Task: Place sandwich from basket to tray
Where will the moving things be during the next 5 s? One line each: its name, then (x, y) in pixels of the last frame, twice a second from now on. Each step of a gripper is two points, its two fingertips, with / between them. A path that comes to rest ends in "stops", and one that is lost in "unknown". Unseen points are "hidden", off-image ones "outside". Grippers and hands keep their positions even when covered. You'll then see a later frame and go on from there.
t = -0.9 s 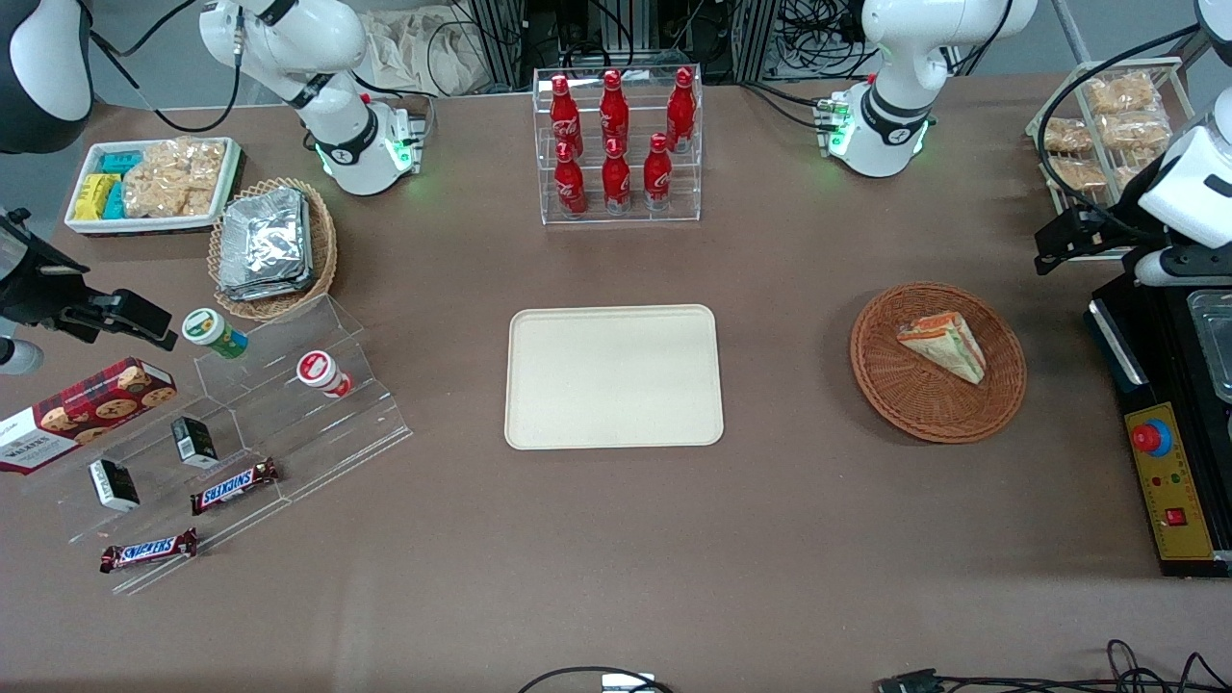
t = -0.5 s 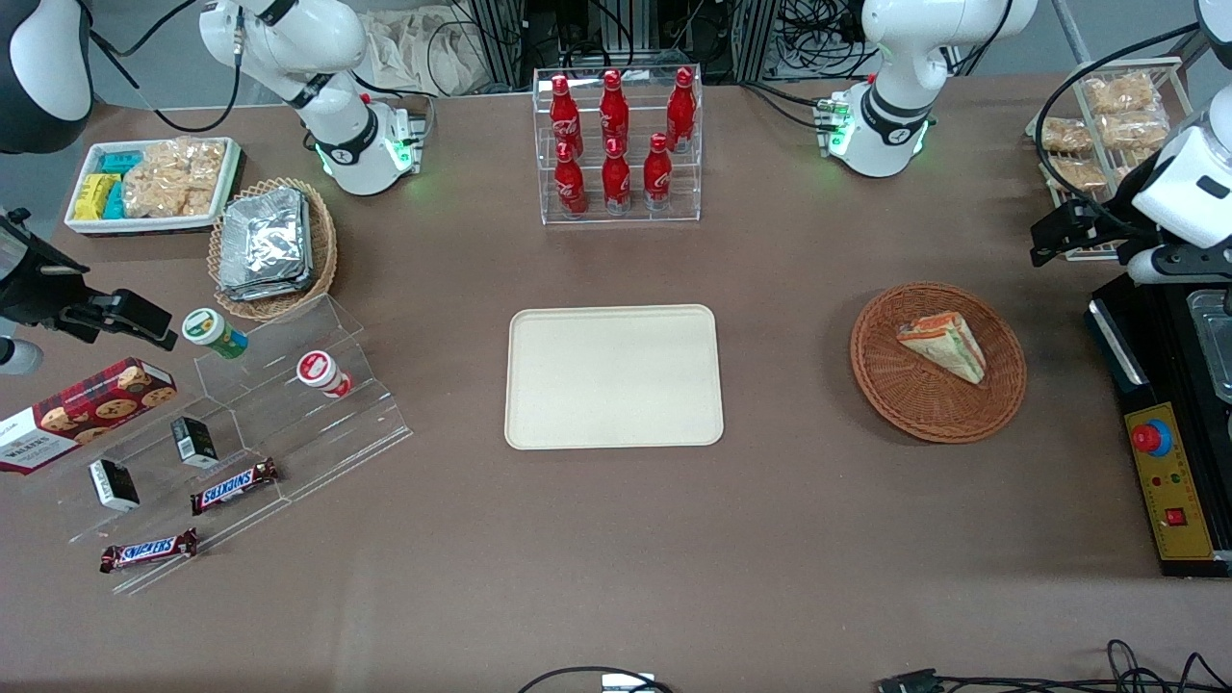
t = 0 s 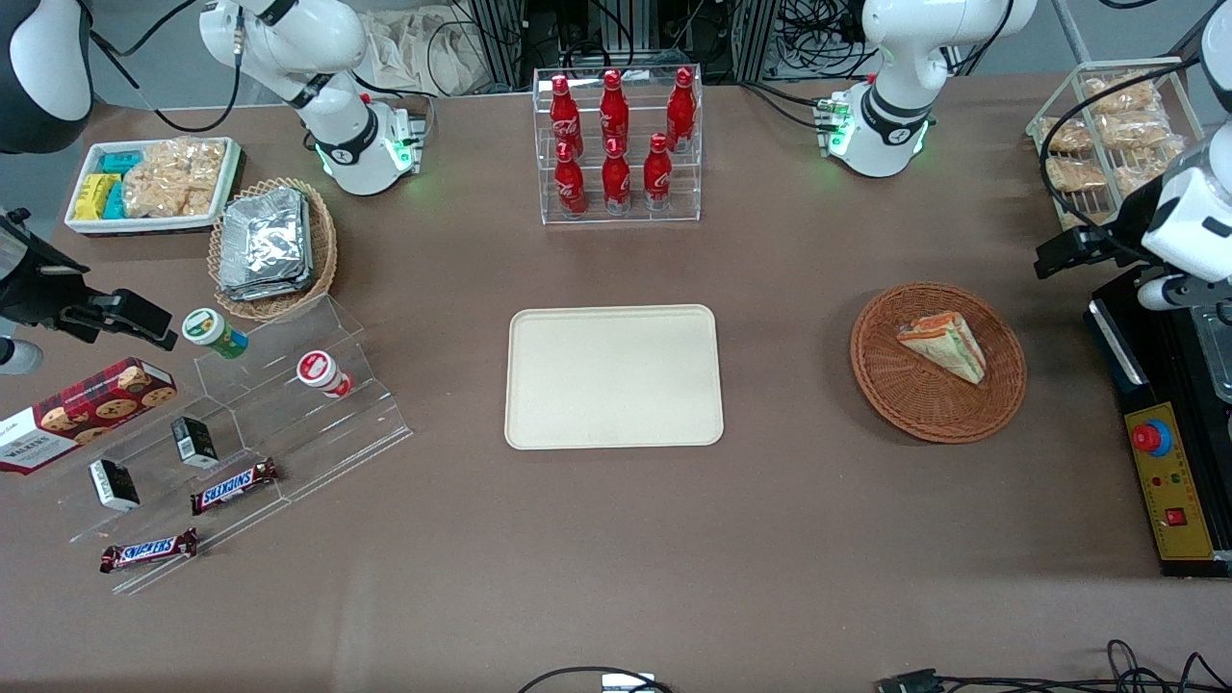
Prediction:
triangular sandwich: (943, 345) (943, 345) (943, 345) (943, 345) (943, 345) (943, 345) (944, 345) (957, 345) (954, 345) (910, 348) (852, 345)
gripper: (1040, 272)/(1113, 260) (1022, 305)/(1081, 281) (993, 325)/(1039, 294) (967, 343)/(1000, 306) (950, 348)/(980, 311) (940, 353)/(966, 315) (932, 354)/(956, 317) (938, 344)/(946, 333) (959, 337)/(967, 329) (893, 333)/(903, 327) (837, 322)/(848, 318)

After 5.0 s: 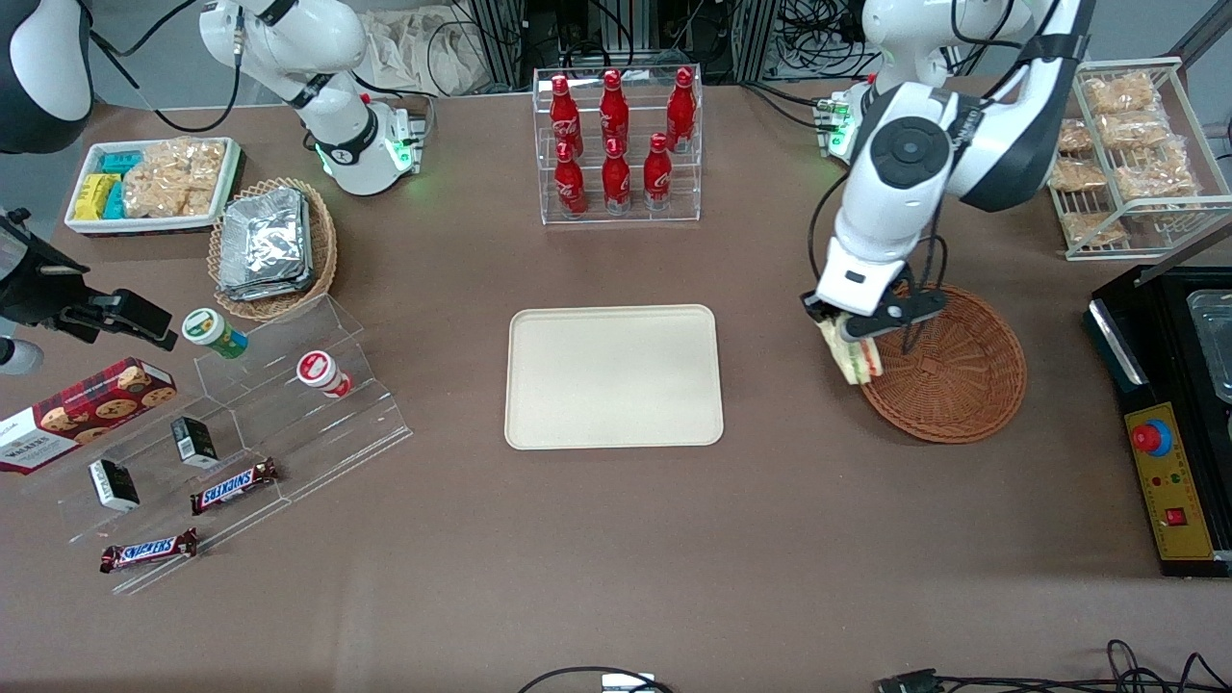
triangular sandwich: (849, 345) (763, 343) (722, 346) (682, 348) (680, 348) (680, 348) hidden (680, 348) stops
gripper: (834, 321)/(845, 318) (749, 313)/(761, 312) (695, 318)/(704, 319) (678, 323)/(686, 325) (677, 333)/(685, 334) (659, 334)/(699, 338) (656, 360)/(709, 357) (744, 423)/(798, 400) (803, 430)/(856, 397) (871, 421)/(925, 386) (981, 335)/(1050, 318)

